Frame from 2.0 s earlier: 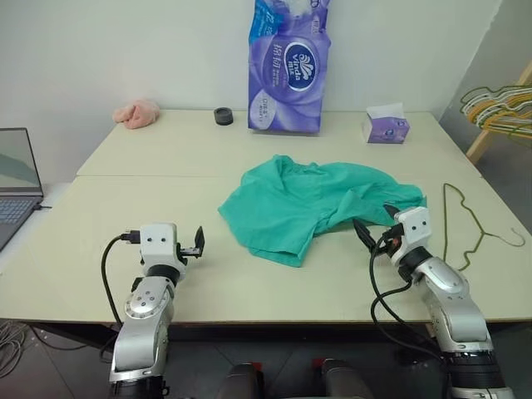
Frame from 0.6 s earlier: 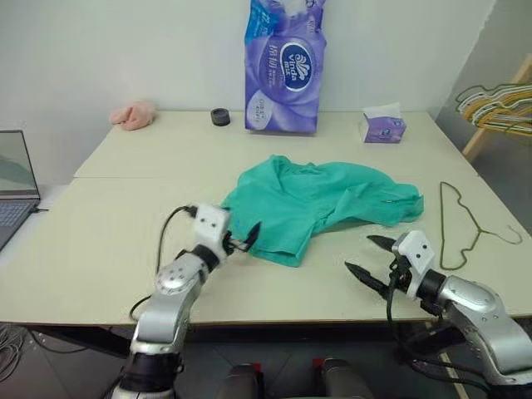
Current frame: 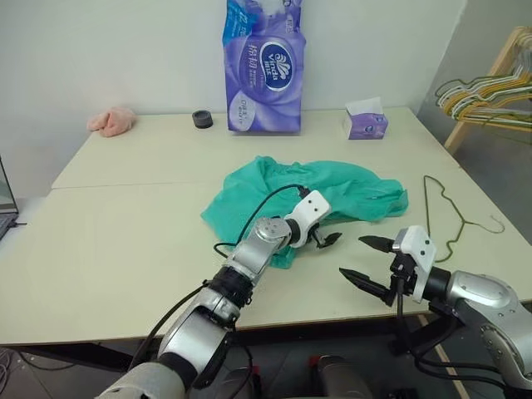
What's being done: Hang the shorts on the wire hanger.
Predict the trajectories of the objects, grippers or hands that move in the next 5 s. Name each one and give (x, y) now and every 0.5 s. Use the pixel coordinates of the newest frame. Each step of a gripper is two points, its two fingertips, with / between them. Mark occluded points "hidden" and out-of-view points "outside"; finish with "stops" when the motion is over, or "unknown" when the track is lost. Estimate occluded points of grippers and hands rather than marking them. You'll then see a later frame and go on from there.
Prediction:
green shorts: (295, 204) (293, 206) (232, 225) (191, 235) (190, 235) (194, 233) (190, 234) (204, 234) (246, 238) (254, 242) (256, 242)
green wire hanger: (450, 220) (446, 219) (444, 218) (448, 219) (447, 219) (453, 221) (450, 220) (452, 222) (448, 219) (436, 213) (439, 214)
left gripper: (320, 215)/(343, 234) (330, 224)/(336, 228) (221, 228)/(225, 231) (152, 221)/(158, 226) (142, 208)/(164, 222) (209, 207)/(231, 227) (251, 235)/(268, 253) (271, 240)/(275, 244) (320, 247)/(325, 254) (301, 258)/(307, 277) (256, 256)/(262, 287)
right gripper: (339, 268)/(358, 239) (347, 251)/(368, 222) (345, 241)/(361, 209) (326, 235)/(338, 200) (300, 250)/(306, 211) (299, 262)/(303, 221) (316, 270)/(319, 226) (329, 261)/(334, 216) (348, 248)/(356, 206) (351, 263)/(357, 221) (333, 290)/(329, 252)

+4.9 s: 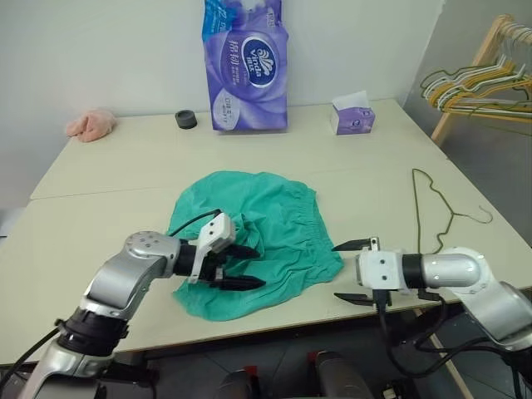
green shorts: (255, 242) (258, 240) (259, 239) (260, 234) (260, 230) (262, 224) (250, 126) (239, 29) (251, 139) (256, 237) (262, 247)
green wire hanger: (438, 214) (444, 215) (450, 219) (451, 219) (453, 219) (456, 220) (446, 211) (436, 202) (440, 207) (449, 214) (455, 216)
left gripper: (260, 254)/(266, 283) (240, 264)/(246, 300) (246, 257)/(255, 298) (239, 263)/(245, 292) (232, 270)/(235, 287) (217, 270)/(217, 276) outside outside outside (193, 297)/(195, 303) (210, 292)/(203, 327)
right gripper: (334, 293)/(331, 250) (327, 278)/(322, 259) (322, 273)/(319, 268) (324, 263)/(322, 257) (327, 253)/(326, 247) (331, 244)/(330, 238) outside outside (321, 155)/(319, 150) (329, 281)/(327, 274) (347, 294)/(336, 260)

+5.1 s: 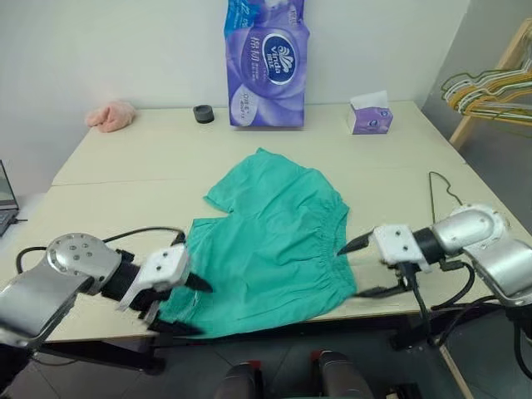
green shorts: (263, 249) (259, 251) (251, 256) (244, 259) (245, 260) (241, 263) stops
green wire hanger: (455, 217) (451, 215) (440, 211) (433, 211) (427, 204) (384, 171) (326, 182) (300, 189) (291, 192) stops
left gripper: (214, 291)/(205, 332) (264, 200)/(280, 237) (279, 202)/(287, 242) (285, 206)/(290, 247) (272, 195)/(280, 232) (227, 153)/(247, 180) (229, 181)/(242, 204) (245, 202)/(255, 227) (253, 227)/(257, 239) (258, 230)/(259, 235) (254, 231)/(254, 236)
right gripper: (351, 295)/(337, 254) (381, 214)/(411, 196) (425, 213)/(460, 201) (440, 214)/(462, 207) (447, 203)/(451, 200) (401, 165)/(404, 162) (342, 169)/(343, 165) (317, 176)/(318, 172) (309, 179)/(310, 175) (311, 201)/(313, 183) (341, 231)/(352, 194)

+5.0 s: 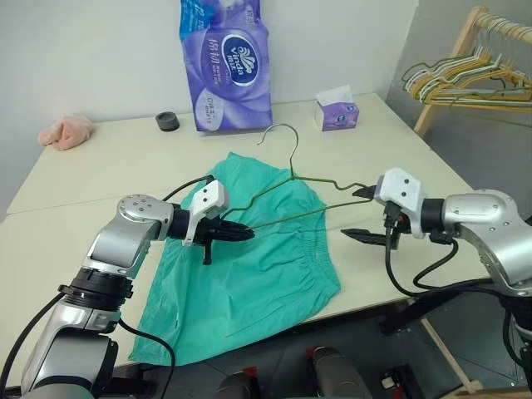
green wire hanger: (293, 195) (297, 203) (301, 212) (304, 219) (305, 212) (369, 215) (389, 239) (384, 244) (387, 249) (367, 239) (334, 224)
left gripper: (254, 231)/(254, 236) (255, 234)/(256, 239) (257, 237)/(258, 242) (258, 238)/(259, 243) (255, 214)/(260, 232) (208, 216)/(219, 230) (234, 222)/(241, 240) (228, 221)/(236, 239) (227, 223)/(235, 240) (225, 223)/(234, 239) (223, 220)/(232, 237)
right gripper: (341, 231)/(352, 194) (341, 236)/(349, 207) (343, 241)/(348, 221) (346, 242)/(347, 236) (342, 254)/(343, 249) (378, 267)/(380, 263) (398, 296)/(400, 293) (390, 301)/(391, 298) (390, 307)/(391, 303) (370, 291)/(372, 288) (330, 275)/(332, 272)

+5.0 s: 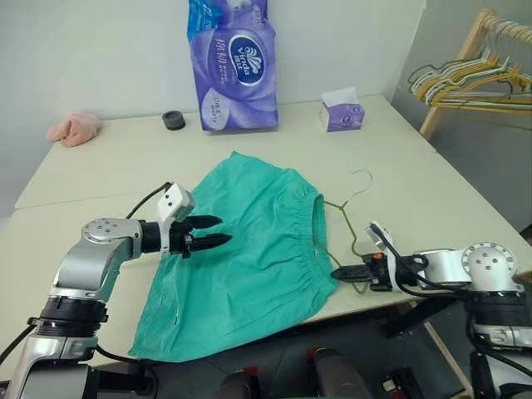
green shorts: (238, 260) (245, 251) (234, 246) (229, 257) (228, 259) (228, 261) (227, 261) (227, 261) (227, 259) (229, 254) (229, 254)
green wire hanger: (334, 224) (327, 197) (283, 185) (271, 199) (266, 213) (264, 216) (264, 220) (263, 223) (267, 210) (252, 175) (254, 173)
left gripper: (223, 220)/(232, 237) (209, 190)/(227, 207) (221, 140)/(237, 176) (239, 170)/(245, 214) (236, 192)/(239, 220) (232, 197)/(235, 224) (231, 198)/(235, 223) (231, 198)/(234, 221) (229, 190)/(237, 210) (234, 189)/(235, 192) (235, 195)/(237, 199)
right gripper: (330, 275)/(332, 272) (326, 247)/(327, 244) (308, 224)/(311, 220) (308, 224)/(311, 219) (306, 228)/(308, 223) (305, 228)/(308, 223) (322, 234)/(328, 218) (338, 240)/(348, 214) (350, 244)/(364, 211) (320, 258)/(332, 219) (295, 236)/(314, 207)

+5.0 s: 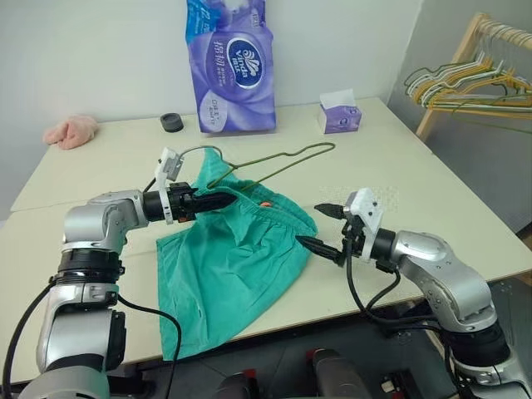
green shorts: (229, 254) (230, 254) (234, 253) (258, 253) (269, 255) (277, 253) (283, 250) (284, 251) (282, 250) stops
green wire hanger: (254, 173) (254, 174) (255, 178) (259, 195) (266, 203) (275, 210) (282, 217) stops
left gripper: (235, 195)/(237, 199) (234, 196)/(236, 199) (233, 199)/(235, 202) (227, 210)/(230, 215) (223, 214)/(226, 219) (231, 217)/(234, 221) (239, 222)/(242, 227) (241, 225)/(244, 229) (242, 226)/(244, 230) (242, 227)/(244, 231) (235, 215)/(246, 233)
right gripper: (295, 236)/(314, 207) (292, 239)/(312, 217) (294, 230)/(312, 220) (327, 210)/(330, 207) (327, 210)/(328, 204) (311, 213)/(310, 197) (316, 230)/(317, 199) (332, 240)/(335, 213) (323, 236)/(325, 214) (313, 226)/(314, 221) (312, 226)/(313, 221)

